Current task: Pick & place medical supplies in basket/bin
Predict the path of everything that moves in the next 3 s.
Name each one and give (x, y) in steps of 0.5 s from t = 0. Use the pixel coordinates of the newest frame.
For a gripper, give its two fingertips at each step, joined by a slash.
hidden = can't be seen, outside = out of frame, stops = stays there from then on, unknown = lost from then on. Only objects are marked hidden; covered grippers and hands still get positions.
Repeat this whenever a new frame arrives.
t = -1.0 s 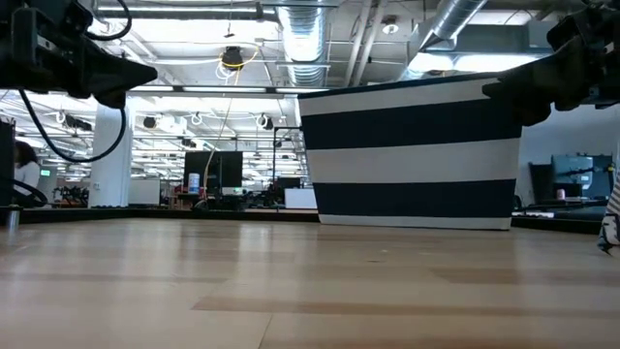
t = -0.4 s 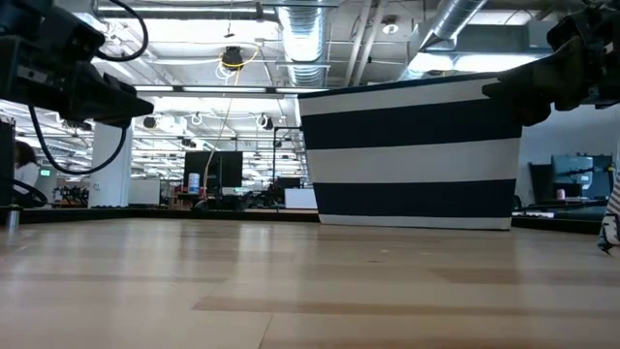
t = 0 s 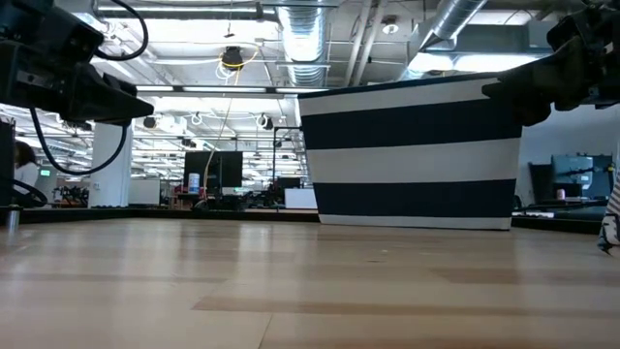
robot's left gripper: (151, 112)/(151, 112) (150, 91)/(150, 91) (148, 67)/(148, 67) stops

